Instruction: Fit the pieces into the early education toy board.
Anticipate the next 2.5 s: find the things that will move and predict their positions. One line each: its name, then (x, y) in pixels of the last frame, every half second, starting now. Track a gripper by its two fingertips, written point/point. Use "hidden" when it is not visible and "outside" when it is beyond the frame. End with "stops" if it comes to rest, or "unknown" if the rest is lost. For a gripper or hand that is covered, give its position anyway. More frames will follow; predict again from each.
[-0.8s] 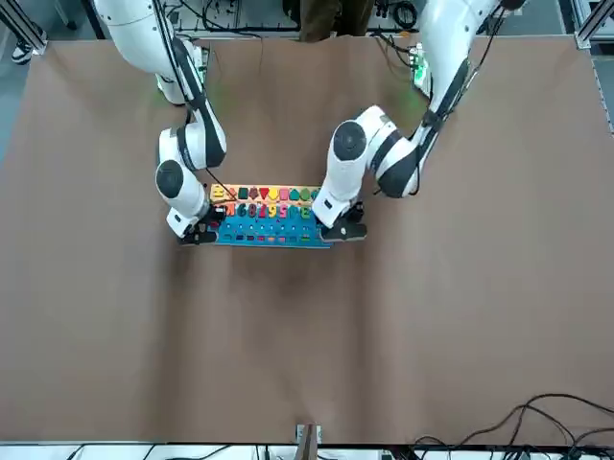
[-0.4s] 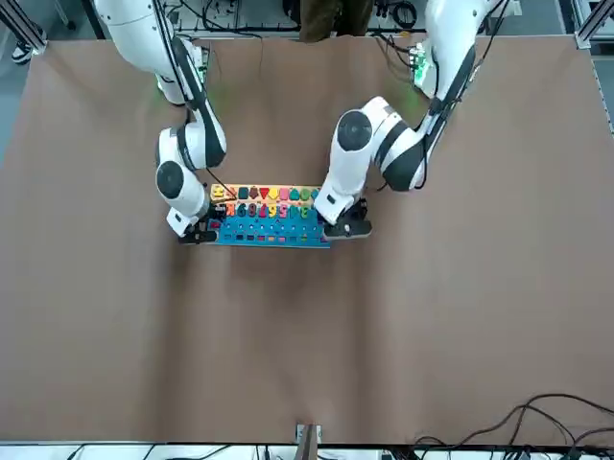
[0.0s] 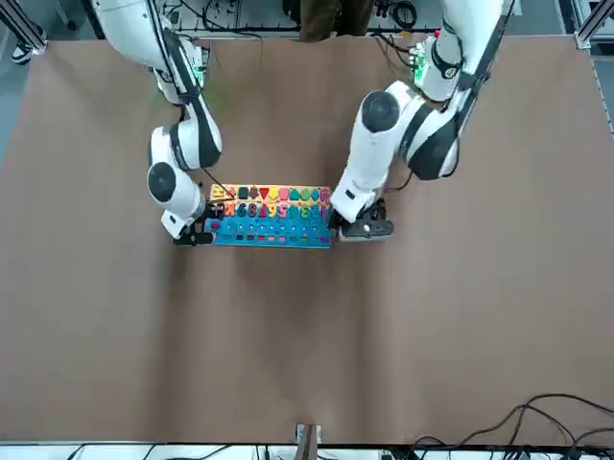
left gripper: (223, 210)/(222, 218) (212, 217)/(211, 228) (170, 227)/(170, 241) (139, 214)/(138, 226) (108, 200)/(107, 212) (77, 187)/(76, 198)
right gripper: (331, 218)/(330, 228) (393, 237)/(398, 253) (456, 208)/(460, 227) (469, 198)/(472, 216) (481, 188)/(484, 204) (494, 177)/(496, 193)

